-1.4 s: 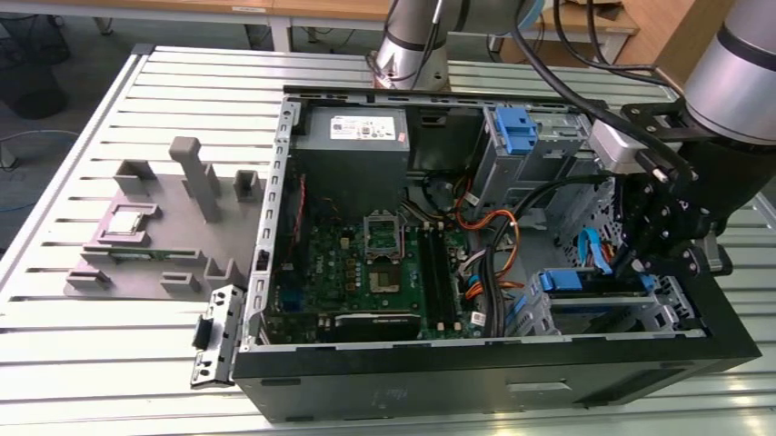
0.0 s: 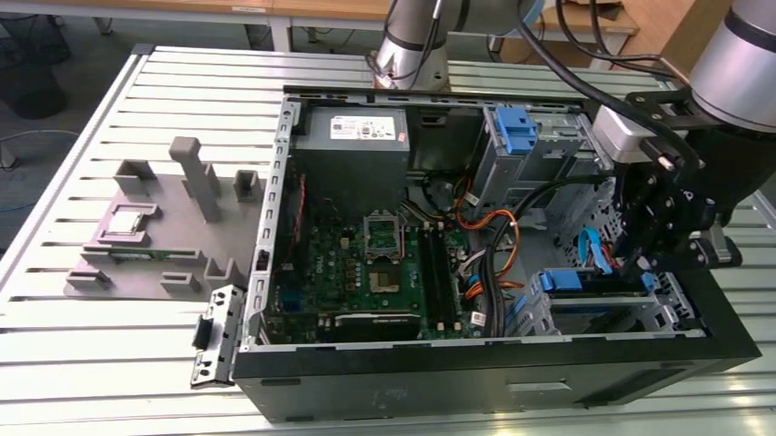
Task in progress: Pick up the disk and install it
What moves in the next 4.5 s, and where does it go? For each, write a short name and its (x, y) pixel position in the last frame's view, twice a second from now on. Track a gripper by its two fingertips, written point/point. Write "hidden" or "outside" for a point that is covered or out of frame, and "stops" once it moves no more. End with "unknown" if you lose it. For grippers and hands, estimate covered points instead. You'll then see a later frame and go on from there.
gripper: (619, 256)/(628, 272) (617, 252)/(627, 269) (616, 251)/(625, 268) (615, 250)/(623, 267) (614, 251)/(623, 268) (614, 251)/(622, 268) (617, 247)/(626, 264) (622, 242)/(632, 259) (628, 234)/(638, 252) (624, 223)/(632, 241)

